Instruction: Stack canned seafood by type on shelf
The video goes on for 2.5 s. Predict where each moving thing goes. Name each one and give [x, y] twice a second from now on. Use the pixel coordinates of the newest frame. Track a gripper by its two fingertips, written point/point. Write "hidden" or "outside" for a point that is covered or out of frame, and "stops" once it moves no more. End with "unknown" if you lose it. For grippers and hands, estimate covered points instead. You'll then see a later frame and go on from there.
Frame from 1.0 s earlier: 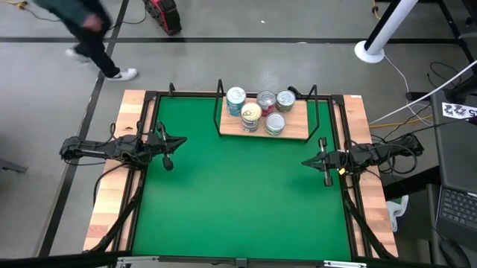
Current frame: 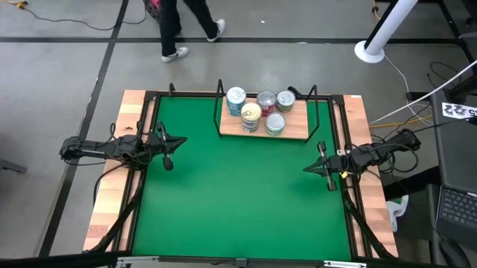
robot's right gripper: [303, 170]/[303, 169] [303, 170]/[303, 170] [300, 158]/[300, 158] stops

